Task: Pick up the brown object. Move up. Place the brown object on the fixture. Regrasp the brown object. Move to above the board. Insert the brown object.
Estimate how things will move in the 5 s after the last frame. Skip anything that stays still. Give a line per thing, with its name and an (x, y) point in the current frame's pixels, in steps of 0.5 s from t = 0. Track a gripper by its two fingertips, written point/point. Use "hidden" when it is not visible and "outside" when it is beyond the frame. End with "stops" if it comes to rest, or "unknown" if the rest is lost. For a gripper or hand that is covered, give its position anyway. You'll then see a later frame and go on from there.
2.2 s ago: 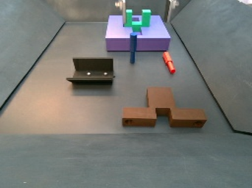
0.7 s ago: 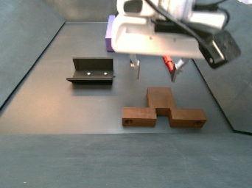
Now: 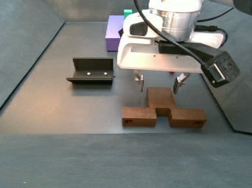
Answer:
brown T-shaped block: (163, 109) (163, 109) (164, 110) (169, 111) (171, 109) (172, 107) (174, 97) (168, 81) (154, 66) (135, 50) (119, 40)
gripper: (140, 89)/(172, 91) (142, 93)/(173, 95) (144, 96)/(175, 97) (156, 97)/(170, 98) (156, 96)/(170, 96) (157, 94)/(171, 94) (159, 82)/(174, 82) (158, 74)/(174, 75) (145, 49)/(161, 51) (133, 31)/(150, 35) (122, 16)/(138, 22)

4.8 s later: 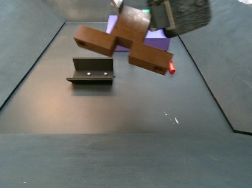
brown T-shaped block: (125, 42) (111, 38) (101, 37) (94, 34) (89, 33) (89, 33) (87, 35) (87, 41) (91, 49) (92, 57) (93, 66)
gripper: (126, 21)/(142, 26) (117, 13)/(132, 20) (108, 9)/(123, 18) (103, 5)/(117, 14) (98, 3)/(112, 12) (98, 3)/(113, 12) (94, 5)/(108, 14) (91, 15)/(105, 21) (89, 25)/(103, 28) (88, 37)/(101, 40) (88, 45)/(101, 46)

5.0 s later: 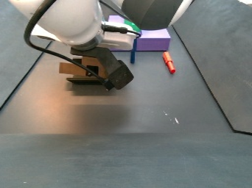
gripper: (88, 45)/(101, 46) (88, 47)/(101, 48) (81, 42)/(109, 45) (76, 28)/(107, 29) (67, 15)/(101, 12) (60, 12)/(95, 9) (60, 9)/(96, 8) (66, 19)/(100, 19) (73, 25)/(103, 25) (74, 26)/(104, 26) (76, 31)/(105, 31)

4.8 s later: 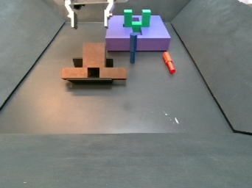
brown T-shaped block: (94, 64) (94, 64) (94, 64) (94, 64) (93, 64) (93, 63) (93, 63) (95, 63) (92, 44) (86, 14) hidden
gripper: (75, 28)/(104, 27) (77, 39)/(106, 39) (82, 46)/(110, 47) (80, 50)/(108, 51) (80, 51)/(108, 52) (88, 51)/(101, 51) (88, 50)/(100, 51) (88, 50)/(101, 51) (86, 32)/(100, 32) outside outside

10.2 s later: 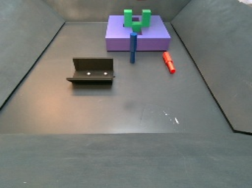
brown T-shaped block: hidden (141, 1) (141, 3) (141, 4) (142, 5) (142, 8) (139, 14) (137, 19) (137, 21) stops
gripper: outside outside outside outside outside outside outside (134, 0)/(135, 4) (133, 1)/(133, 5) (131, 5)/(131, 9) (133, 6)/(133, 10)

